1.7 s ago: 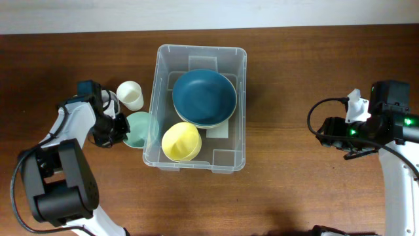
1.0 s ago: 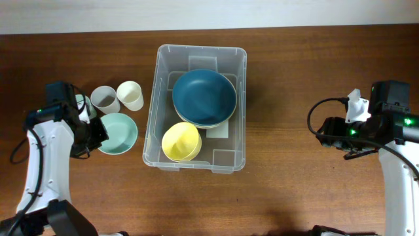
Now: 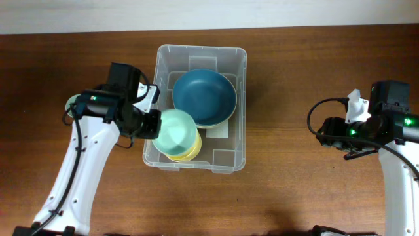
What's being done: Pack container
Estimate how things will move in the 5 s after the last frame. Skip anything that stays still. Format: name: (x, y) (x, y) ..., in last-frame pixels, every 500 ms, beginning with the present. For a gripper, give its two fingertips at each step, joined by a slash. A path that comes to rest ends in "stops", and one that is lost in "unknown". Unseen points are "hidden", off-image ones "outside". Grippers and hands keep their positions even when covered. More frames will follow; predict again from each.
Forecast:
mint green bowl: (174, 132) (180, 139) stops
green cup: (83, 109) (83, 109) (83, 109) (83, 109) (79, 106) (73, 102) (110, 108) (212, 129) (218, 146) stops
robot's left gripper: (149, 130)/(160, 130) (136, 129)/(169, 131) (65, 100)/(102, 90) (38, 129)/(67, 109) (64, 128)/(78, 118) (70, 120)/(71, 120) (113, 103)/(113, 103) (201, 127)/(202, 127) (210, 143)/(210, 143) (203, 142)/(213, 146) (120, 76)/(142, 77)

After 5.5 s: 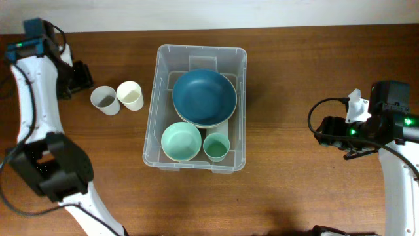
grey cup: (105, 100) (105, 101) (110, 89) (152, 90) (220, 133) (218, 143) (219, 147) stops
cream cup: (130, 96) (130, 96) (130, 96) (130, 96) (130, 96) (130, 96) (130, 96) (130, 96) (132, 96) (123, 81) (180, 99)
robot's left gripper: (72, 93)/(93, 85) (98, 109)/(101, 108) (93, 100)/(94, 100) (174, 86)/(174, 87) (211, 135)/(211, 136) (199, 131)/(215, 141) (156, 103)/(177, 108) (104, 86)/(125, 80) (123, 102)/(127, 100) (118, 91)/(118, 91) (167, 94)/(167, 94)

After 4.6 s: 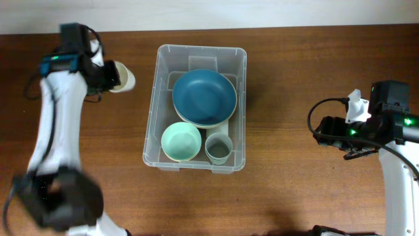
cream cup: (120, 77) (195, 104) (215, 124) (217, 129) (217, 129) (217, 133) (217, 137) (217, 142) (218, 146) stops
robot's left gripper: (111, 81)/(112, 80) (184, 103)/(185, 103) (206, 123)/(206, 123) (204, 122)/(208, 124) (205, 123)/(206, 123) (204, 126)/(204, 126) (206, 133)/(206, 133) (201, 131)/(213, 135) (165, 86)/(180, 88) (124, 79)/(139, 78) (118, 83)/(134, 81)
robot's right gripper: (314, 134)/(339, 141) (314, 134)/(339, 141) (314, 134)/(339, 141) (314, 134)/(339, 141) (314, 134)/(339, 141) (314, 134)/(339, 141) (314, 134)/(339, 141) (314, 134)/(339, 141) (291, 115)/(319, 115) (278, 95)/(281, 95) (263, 72)/(264, 72)

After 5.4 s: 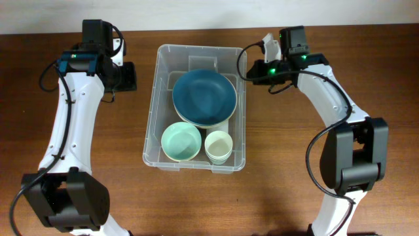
robot's left gripper: (118, 83)/(134, 81) (118, 83)/(134, 81) (106, 63)/(138, 61) (99, 67)/(135, 65) (81, 76)/(123, 73) (80, 133)/(123, 129) (81, 137)/(124, 132) stops
robot's right gripper: (246, 75)/(248, 75) (240, 77)/(241, 77) (263, 55)/(288, 54) (271, 65)/(301, 62) (291, 60)/(329, 59) (306, 125)/(344, 127) (308, 132)/(346, 135) (308, 132)/(346, 135) (308, 132)/(346, 135) (308, 131)/(347, 134) (309, 129)/(349, 129)

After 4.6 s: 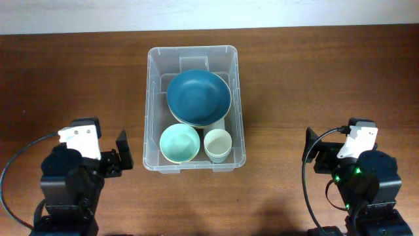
robot's left gripper: (81, 137)/(124, 132) (81, 137)/(124, 132) (81, 137)/(124, 133) (81, 137)/(124, 133) (81, 137)/(124, 133) (81, 137)/(124, 133) (86, 148)/(127, 143) (89, 143)/(129, 139) (102, 148)/(140, 149) (106, 149)/(142, 150) (106, 149)/(142, 150)
robot's right gripper: (309, 129)/(347, 132) (312, 130)/(352, 131) (307, 150)/(345, 150) (308, 137)/(345, 138) (298, 143)/(332, 143) stops

